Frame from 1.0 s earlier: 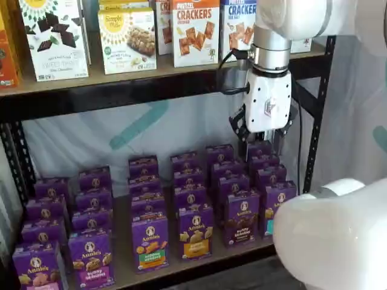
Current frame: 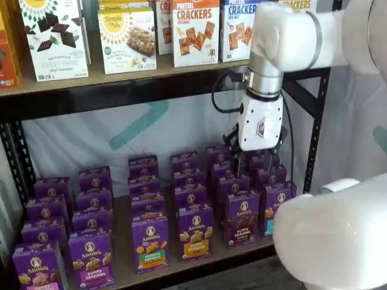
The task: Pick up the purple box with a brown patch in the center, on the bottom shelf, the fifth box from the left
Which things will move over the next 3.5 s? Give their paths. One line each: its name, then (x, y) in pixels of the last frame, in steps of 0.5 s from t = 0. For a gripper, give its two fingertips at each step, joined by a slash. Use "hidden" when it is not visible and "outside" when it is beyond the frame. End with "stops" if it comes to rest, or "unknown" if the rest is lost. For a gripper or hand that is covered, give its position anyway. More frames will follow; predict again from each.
robot gripper: (238, 176)/(268, 172) (234, 185)/(263, 181) (230, 194)/(258, 190) (226, 202)/(253, 199) (227, 201)/(252, 197) (228, 199)/(252, 195) (229, 197)/(252, 194) (231, 196)/(252, 192)

